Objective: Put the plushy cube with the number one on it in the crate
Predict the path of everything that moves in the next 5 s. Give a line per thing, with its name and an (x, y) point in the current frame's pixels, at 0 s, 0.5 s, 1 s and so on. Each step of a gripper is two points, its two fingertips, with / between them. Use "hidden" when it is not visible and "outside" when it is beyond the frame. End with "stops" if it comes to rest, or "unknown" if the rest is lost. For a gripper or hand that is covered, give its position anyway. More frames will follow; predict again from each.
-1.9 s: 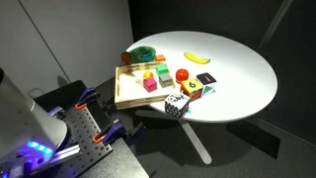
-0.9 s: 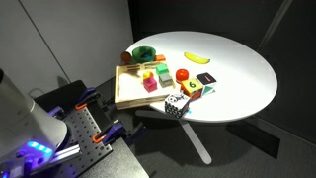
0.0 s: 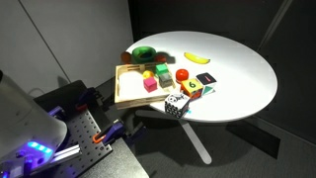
gripper: outside (162, 3)/outside (176, 13)/(162, 8) (180, 15)/(166, 10) (180, 17)/(166, 12) (185, 24)/(172, 18) (195, 35)/(182, 30) (201, 49)/(188, 43) (205, 59)/(191, 52) (208, 67)/(193, 60) (208, 66)/(194, 59)

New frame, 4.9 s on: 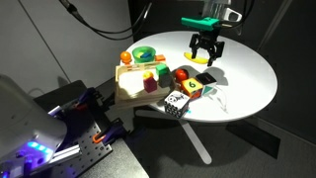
gripper: (208, 66)/(194, 59) (208, 67)/(193, 60) (207, 72)/(193, 65) (208, 77)/(194, 70) (210, 78)/(196, 70) (211, 78)/(198, 71) (212, 81)/(198, 74) (214, 82)/(200, 76) (214, 82)/(205, 78) (213, 81)/(209, 79) (214, 77)/(211, 76)

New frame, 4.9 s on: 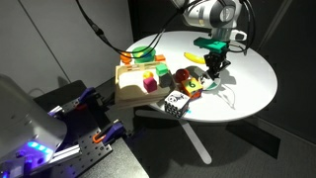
plush cube with number one: (209, 81) (207, 75) (200, 71) (194, 66) (186, 65) (175, 73) (168, 80) (165, 83) stops
orange plush cube with number six: (192, 89) (192, 89) (190, 87) (188, 85) (187, 84) (191, 84) stops
gripper: (214, 78)/(211, 76) (212, 72)/(209, 71) (204, 71)/(202, 70) (200, 64)/(198, 62) (189, 60)/(187, 59) (179, 68)/(176, 67) (172, 76)/(170, 74) (170, 78)/(167, 77) (170, 79)/(163, 77) (175, 79)/(159, 73) (174, 78)/(159, 72)

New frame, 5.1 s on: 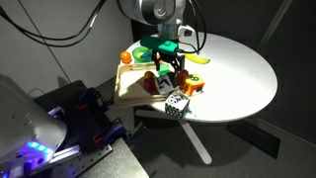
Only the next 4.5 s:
gripper: (174, 77)/(158, 71) (172, 73)/(156, 67) (171, 73)/(155, 67) (171, 73)/(155, 66) (167, 68)/(152, 60) (163, 66)/(148, 58) (153, 67)/(138, 59) (146, 62)/(130, 53) (144, 50)/(127, 43) (141, 48)/(125, 41)

